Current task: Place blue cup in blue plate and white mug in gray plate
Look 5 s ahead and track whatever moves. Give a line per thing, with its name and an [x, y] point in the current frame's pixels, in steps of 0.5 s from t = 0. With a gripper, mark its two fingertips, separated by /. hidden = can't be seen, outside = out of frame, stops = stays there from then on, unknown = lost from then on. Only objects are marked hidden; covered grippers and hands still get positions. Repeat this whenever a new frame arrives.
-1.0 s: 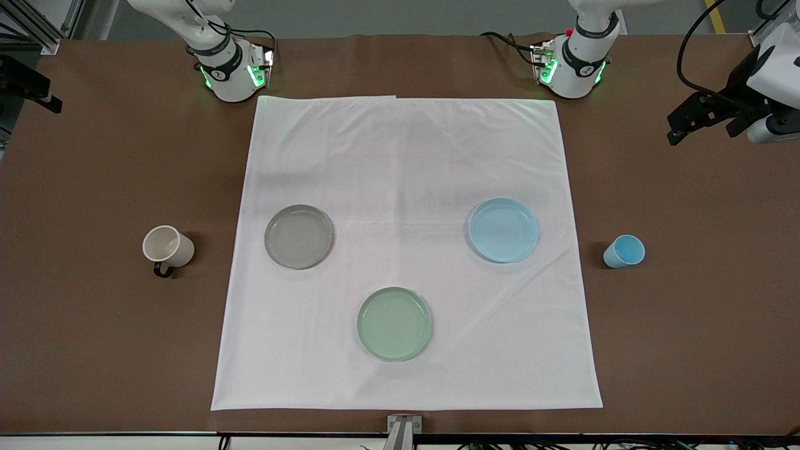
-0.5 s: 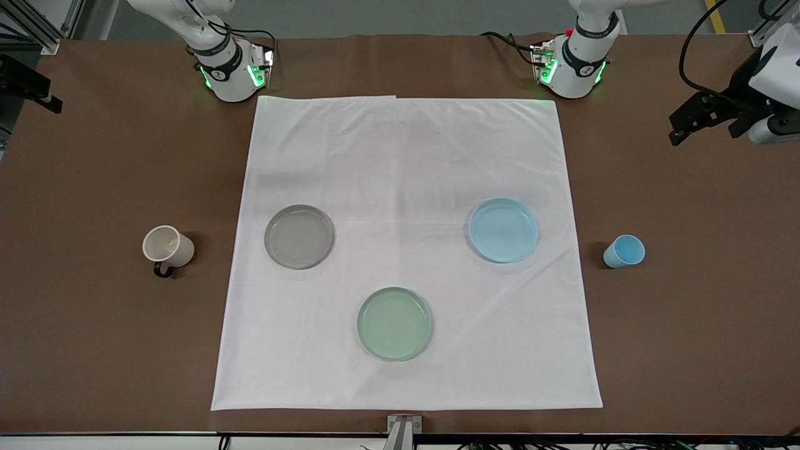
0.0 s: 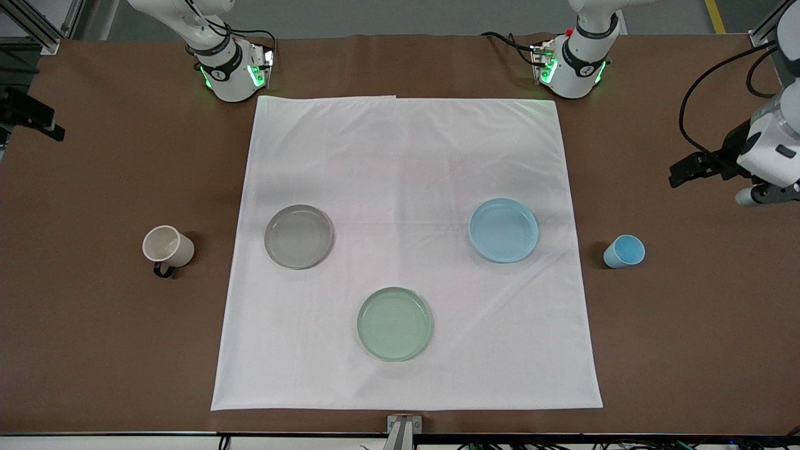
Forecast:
white mug: [168, 248] [168, 248] [168, 248] [168, 248] [172, 246] [180, 244] [242, 230] [279, 223] [288, 224] stops
blue cup: [624, 251] [624, 251] [624, 251] [624, 251] [598, 250] [551, 247] [502, 233] stops
robot's left gripper: [672, 183]/[719, 176] [652, 210]/[693, 203] [643, 234]/[672, 229] [632, 254]/[652, 250] [635, 258]/[636, 258] [565, 249]/[566, 249] [501, 229]/[502, 229] [504, 231]/[506, 230] [510, 230]/[518, 227] [518, 245]/[547, 230] [575, 251]/[615, 231]
robot's right gripper: [10, 139]/[63, 136] [68, 253]/[109, 255] [117, 269]/[150, 274] [139, 265]/[168, 270] [155, 263]/[171, 266] [166, 264]/[172, 265] [236, 248]/[243, 250] [273, 239]/[279, 241] [279, 238]/[285, 240] [277, 242]/[288, 245] [218, 248]/[252, 258]

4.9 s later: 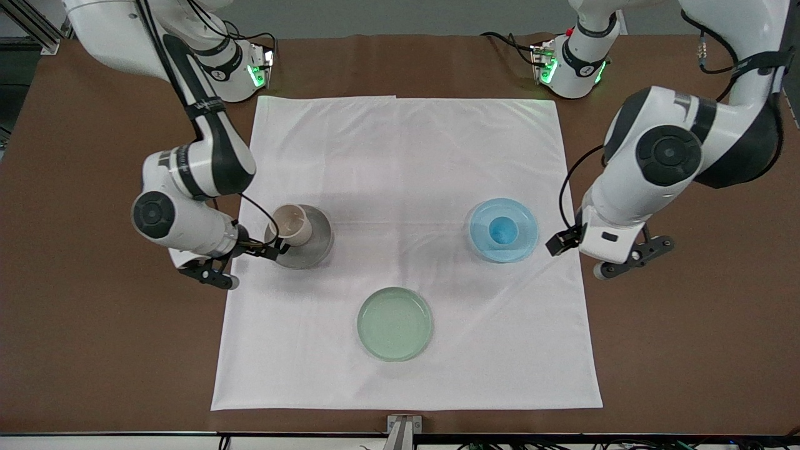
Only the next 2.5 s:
robot's left gripper: [558, 250]/[597, 232] [649, 225]/[698, 207] [694, 169]/[751, 158] [681, 150]/[736, 144] [662, 140]/[716, 135] [655, 140]/[709, 135]
robot's right gripper: [243, 244]/[273, 254] [126, 248]/[165, 250] [56, 225]/[101, 229] [61, 216]/[106, 220] [55, 176]/[103, 178] [40, 144]/[91, 146]

